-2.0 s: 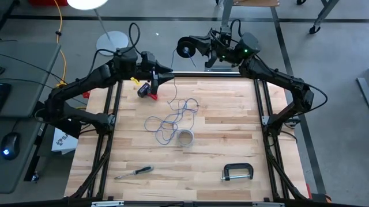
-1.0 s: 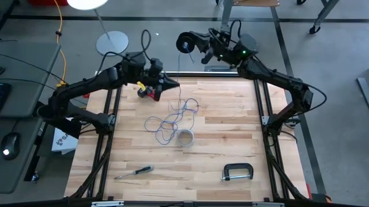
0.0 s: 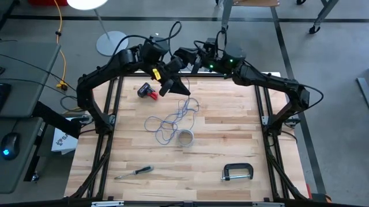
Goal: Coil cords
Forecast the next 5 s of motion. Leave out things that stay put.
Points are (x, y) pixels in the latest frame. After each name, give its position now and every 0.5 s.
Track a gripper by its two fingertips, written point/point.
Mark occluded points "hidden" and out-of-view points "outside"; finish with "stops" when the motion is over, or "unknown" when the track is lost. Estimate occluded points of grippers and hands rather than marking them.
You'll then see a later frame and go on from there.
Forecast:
black spool: (180, 58) (181, 56) (183, 53) (184, 62) (184, 66) (183, 66) (184, 66) (177, 61) (177, 59) (180, 59) (181, 60)
robot's left gripper: (189, 93)/(189, 93) (169, 75)/(169, 76) (160, 76)/(162, 81) (156, 52)/(158, 59) (172, 59)/(172, 66) (174, 62)/(174, 67) (179, 63)/(179, 66) (171, 62)/(171, 63) (172, 56)/(172, 56) stops
robot's right gripper: (178, 52)/(178, 52) (180, 49)/(180, 49) (183, 41)/(183, 41) (181, 54)/(181, 54) (180, 58)/(180, 58) (180, 58)/(180, 58) (180, 58)/(180, 58) (188, 46)/(188, 42) (187, 63)/(188, 56) (185, 66)/(186, 60) (184, 68)/(184, 67)

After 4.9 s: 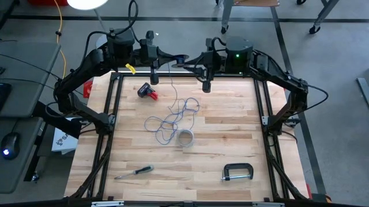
black spool: (180, 61) (184, 58) (181, 56) (177, 53) (174, 51) (175, 49) (175, 49) (176, 49) (171, 59) (168, 72) (167, 81)
robot's left gripper: (175, 58)/(175, 58) (169, 60)/(170, 64) (162, 71)/(164, 75) (154, 72)/(155, 76) (159, 61)/(160, 66) (164, 66)/(163, 71) (169, 71)/(169, 77) (170, 76)/(170, 77) (183, 81)/(183, 81) (188, 78)/(188, 78) (183, 78)/(183, 78)
robot's right gripper: (184, 69)/(184, 65) (188, 63)/(188, 63) (186, 59)/(186, 59) (177, 57)/(177, 57) (180, 53)/(180, 53) (181, 52)/(181, 52) (181, 52)/(181, 52) (181, 52)/(181, 52) (177, 61)/(177, 61) (172, 76)/(172, 76) (170, 87)/(170, 87)

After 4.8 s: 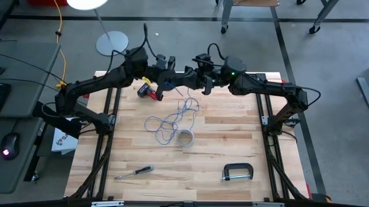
black spool: (167, 80) (166, 84) (165, 87) (165, 89) (167, 93) (172, 77) (172, 76) (172, 74) (172, 72) (159, 51) (161, 49)
robot's left gripper: (186, 81)/(186, 81) (183, 75)/(183, 75) (180, 60)/(180, 60) (155, 48)/(155, 48) (141, 52)/(141, 52) (152, 81)/(152, 81) (161, 70)/(159, 72) (167, 69)/(165, 73) (165, 69)/(165, 69) (152, 49)/(152, 49) (152, 42)/(152, 42)
robot's right gripper: (171, 83)/(171, 83) (170, 86)/(170, 86) (169, 91)/(169, 91) (170, 88)/(170, 88) (171, 90)/(171, 90) (177, 77)/(177, 77) (177, 78)/(177, 78) (177, 75)/(177, 75) (177, 71)/(177, 71) (184, 66)/(185, 61) (175, 67)/(177, 61)

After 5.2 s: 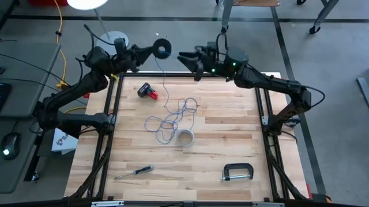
black spool: (162, 49) (167, 61) (169, 66) (171, 67) (172, 67) (172, 66) (173, 65) (172, 65) (155, 47) (149, 39) (150, 38)
robot's left gripper: (155, 48)/(155, 48) (160, 58)/(160, 58) (161, 61)/(161, 61) (164, 61)/(164, 61) (151, 58)/(152, 61) (163, 63)/(162, 67) (167, 66)/(166, 68) (164, 65)/(164, 65) (144, 46)/(144, 46) (140, 38)/(140, 38) (144, 42)/(144, 42)
robot's right gripper: (177, 58)/(178, 54) (176, 68)/(176, 64) (175, 70)/(175, 66) (175, 68)/(175, 68) (177, 64)/(177, 64) (177, 65)/(177, 65) (177, 66)/(177, 66) (179, 65)/(179, 65) (178, 76)/(180, 70) (161, 81)/(163, 75) (161, 78)/(162, 73)

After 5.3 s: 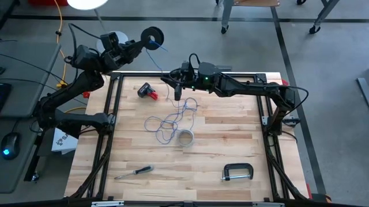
black spool: (152, 38) (153, 37) (154, 45) (154, 49) (161, 65) (171, 76) (182, 72) (186, 63) (186, 51) (178, 37) (165, 27)
robot's left gripper: (145, 41)/(145, 41) (146, 40)/(146, 40) (149, 49)/(149, 49) (144, 49)/(144, 49) (152, 64)/(152, 64) (164, 74)/(164, 74) (174, 69)/(174, 69) (180, 58)/(180, 58) (180, 50)/(180, 50) (170, 35)/(170, 35) (153, 26)/(153, 26)
robot's right gripper: (161, 77)/(162, 75) (168, 79)/(168, 79) (183, 73)/(183, 73) (186, 71)/(186, 71) (195, 60)/(195, 60) (188, 55)/(188, 55) (178, 58)/(178, 58) (177, 60)/(177, 60) (175, 65)/(175, 65) (174, 70)/(174, 70) (177, 71)/(177, 71)

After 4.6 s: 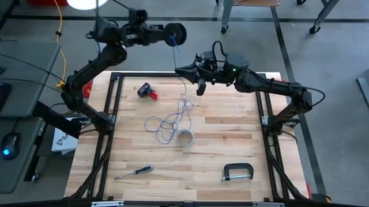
black spool: (175, 35) (162, 25) (163, 29) (165, 30) (168, 31) (167, 29) (163, 27) (152, 33) (146, 53) (162, 79) (181, 79)
robot's left gripper: (165, 32)/(165, 32) (153, 26)/(153, 26) (153, 30)/(153, 30) (156, 30)/(156, 30) (158, 33)/(158, 33) (157, 28)/(157, 28) (154, 26)/(154, 26) (143, 34)/(143, 34) (137, 51)/(137, 51) (156, 76)/(156, 76) (175, 76)/(175, 76)
robot's right gripper: (175, 71)/(175, 71) (177, 70)/(177, 70) (171, 65)/(173, 59) (165, 71)/(168, 62) (165, 68)/(169, 60) (168, 67)/(168, 67) (168, 74)/(168, 74) (168, 77)/(168, 77) (180, 71)/(180, 71) (181, 66)/(181, 66) (181, 62)/(181, 62)

